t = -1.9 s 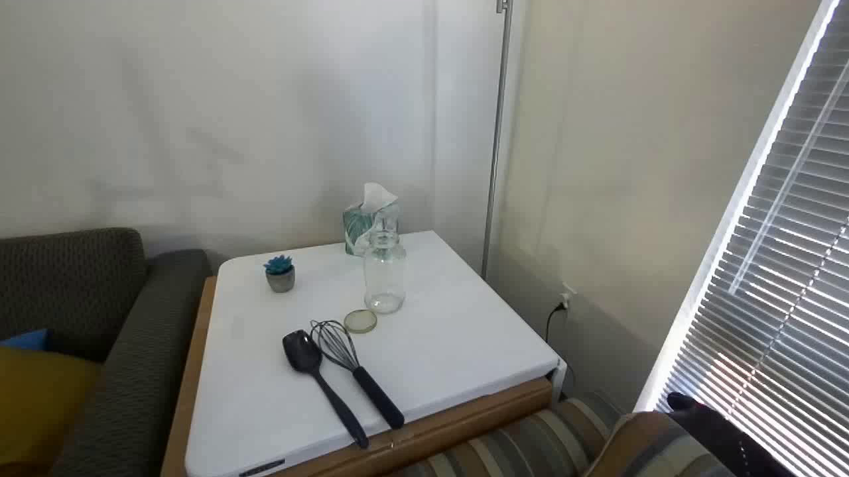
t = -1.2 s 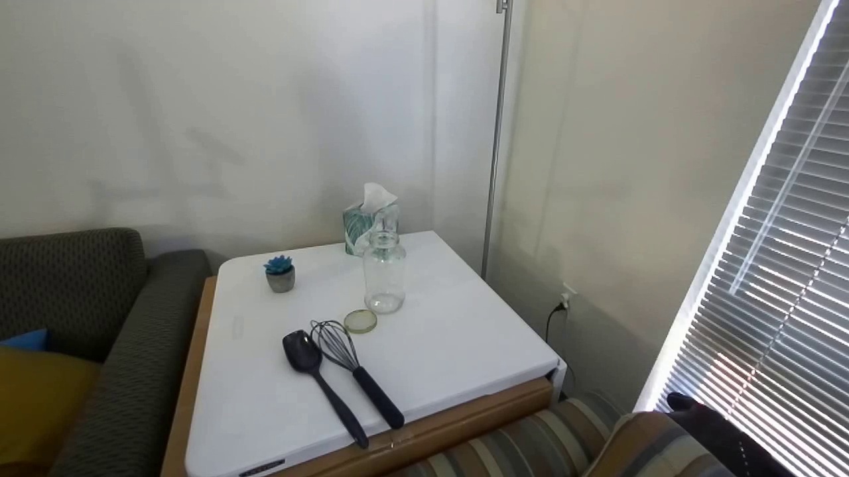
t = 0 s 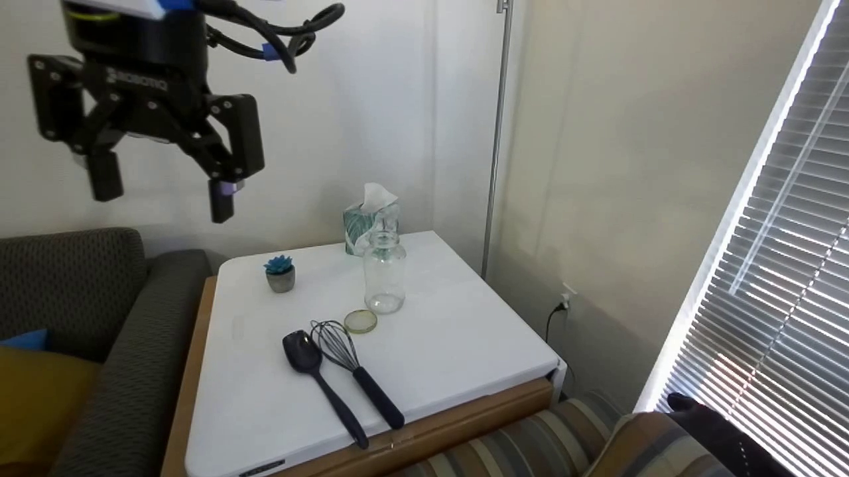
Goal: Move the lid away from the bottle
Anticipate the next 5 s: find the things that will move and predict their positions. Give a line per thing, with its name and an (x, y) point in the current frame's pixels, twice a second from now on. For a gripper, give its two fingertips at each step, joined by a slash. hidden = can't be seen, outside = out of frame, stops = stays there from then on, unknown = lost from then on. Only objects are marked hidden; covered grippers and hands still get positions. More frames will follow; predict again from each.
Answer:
gripper: (222, 216)/(117, 198) (263, 205)/(172, 191) (272, 206)/(185, 194) (310, 224)/(240, 221) (309, 246)/(247, 241) (314, 245)/(256, 244) (338, 252)/(289, 249) (339, 253)/(289, 252) (324, 280)/(276, 285) (318, 297)/(271, 303) (327, 311)/(281, 321)

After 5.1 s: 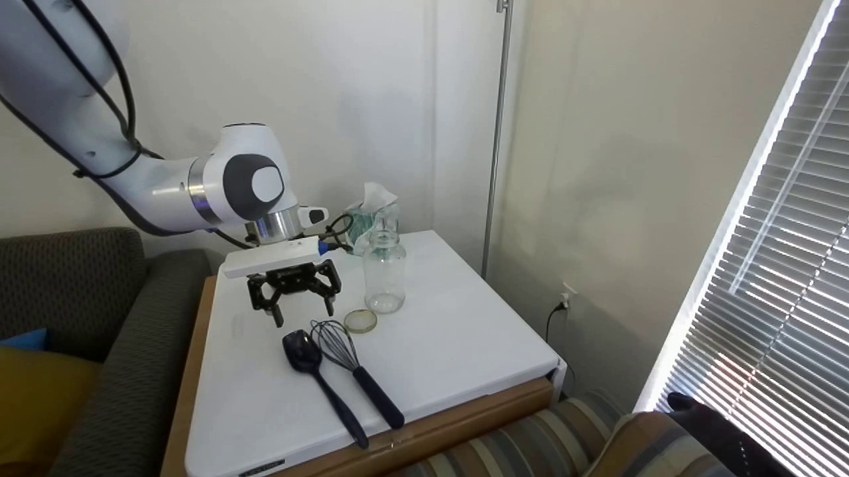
gripper: (329, 311)/(283, 322) (333, 306)/(289, 319) (335, 304)/(291, 318) (352, 297)/(310, 311) (366, 290)/(327, 304) (368, 295)/(328, 308) (357, 300)/(316, 310) (350, 313)/(309, 320) (350, 315)/(310, 323) (365, 309)/(327, 314) (375, 317)/(338, 313)

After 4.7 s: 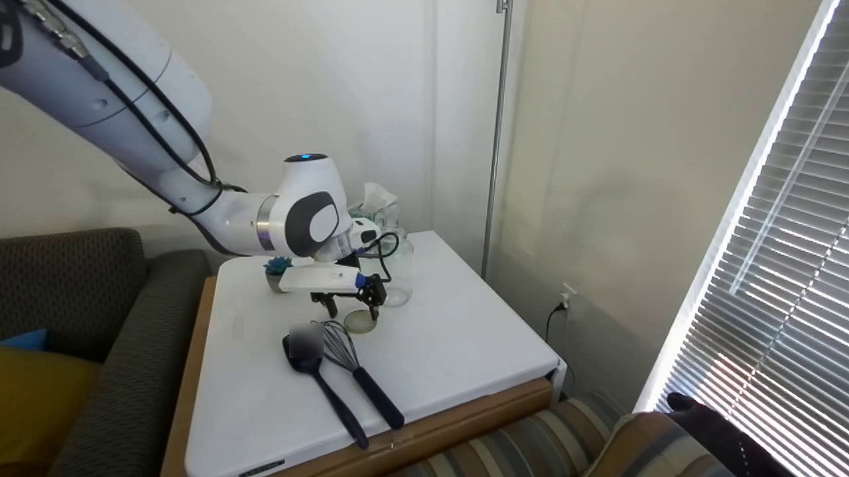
gold jar lid: (361, 321) (364, 316) (365, 311) (357, 310) (341, 304) (320, 294) (292, 287) (292, 296) (284, 308) (284, 313) (285, 316)
gripper: (373, 314)/(336, 314) (375, 318)/(339, 311) (374, 316)/(338, 309) (366, 314)/(343, 310) (353, 312)/(349, 311) (322, 293)/(320, 293) (286, 288)/(283, 288) (299, 303)/(296, 303) (279, 315)/(276, 315) (278, 322)/(274, 323) (278, 326)/(274, 328)

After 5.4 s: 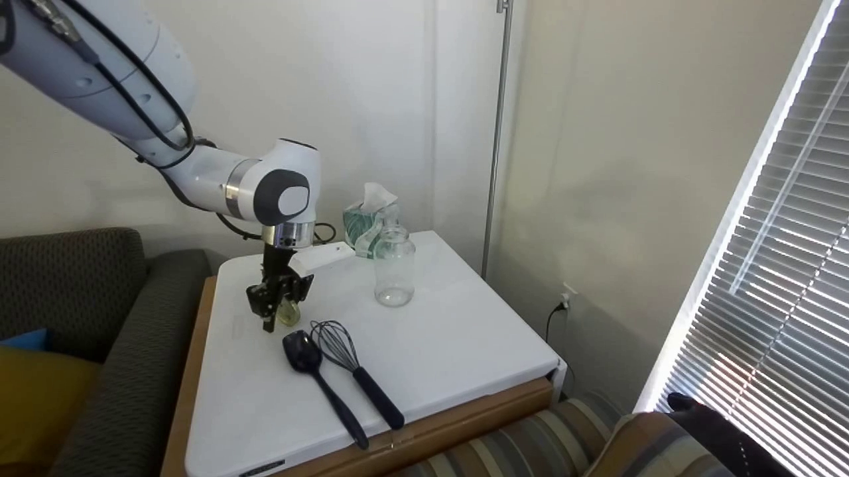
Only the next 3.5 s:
gold jar lid: (288, 314) (294, 309) (285, 322) (270, 344) (260, 366) (255, 378) stops
gripper: (287, 321)/(271, 329) (297, 315)/(266, 332) (290, 324)/(271, 334) (264, 350)/(262, 351) (273, 347)/(259, 351) (290, 324)/(264, 332) (316, 261)/(282, 273) (323, 206)/(287, 222)

